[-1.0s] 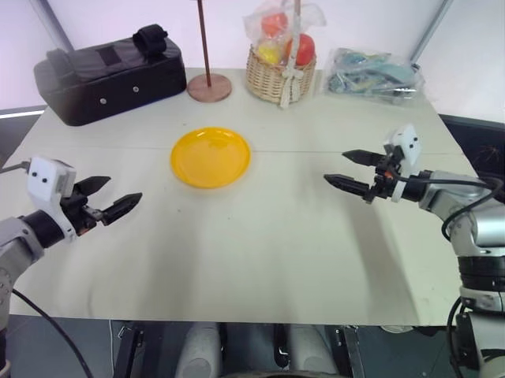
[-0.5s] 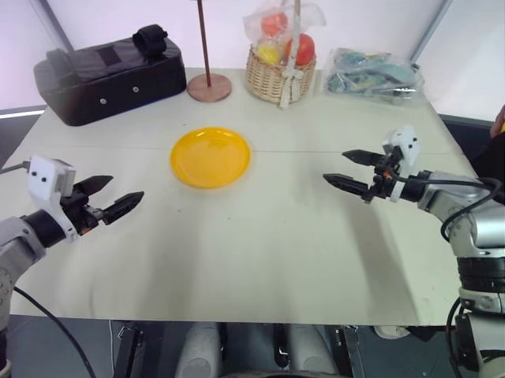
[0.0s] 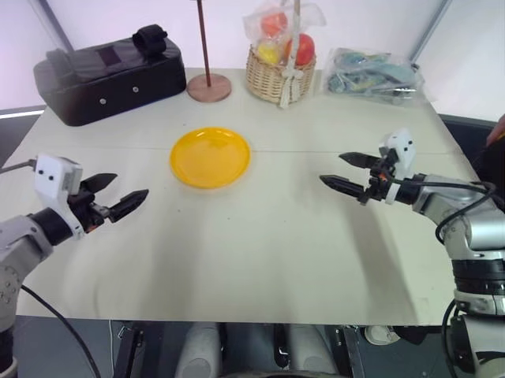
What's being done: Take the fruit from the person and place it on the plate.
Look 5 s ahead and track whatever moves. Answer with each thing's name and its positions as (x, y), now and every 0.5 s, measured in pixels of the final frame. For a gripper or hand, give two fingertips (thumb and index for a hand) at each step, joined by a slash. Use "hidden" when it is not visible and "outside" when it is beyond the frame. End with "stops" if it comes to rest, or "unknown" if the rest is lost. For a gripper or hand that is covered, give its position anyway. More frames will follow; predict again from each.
yellow pear: hidden (494, 101) (336, 88) (306, 89) (309, 90) (311, 93) (313, 94) (287, 108) (233, 135) (213, 146) (194, 164)
left gripper: (118, 175)/(148, 190) (125, 175)/(156, 189) (123, 172)/(154, 186) (132, 163)/(160, 180) (150, 155)/(173, 177) (163, 150)/(182, 176) (163, 152)/(183, 178) (154, 167)/(177, 190) (119, 181)/(150, 197) (114, 180)/(147, 195) (114, 176)/(148, 191)
right gripper: (339, 156)/(320, 177) (339, 154)/(318, 175) (337, 154)/(317, 174) (332, 146)/(311, 163) (323, 134)/(303, 146) (314, 120)/(295, 128) (312, 117)/(298, 123) (287, 126)/(275, 133) (234, 149)/(228, 158) (224, 148)/(216, 160) (243, 120)/(226, 141)
person's hand: (499, 137)/(487, 145) (503, 80)/(473, 103) (348, 70)/(311, 74) (318, 73)/(279, 72) (321, 75)/(280, 73) (324, 78)/(281, 76) (324, 72)/(283, 78) (326, 72)/(321, 80) (485, 149)/(479, 147) (492, 150)/(487, 147) (496, 154)/(487, 146)

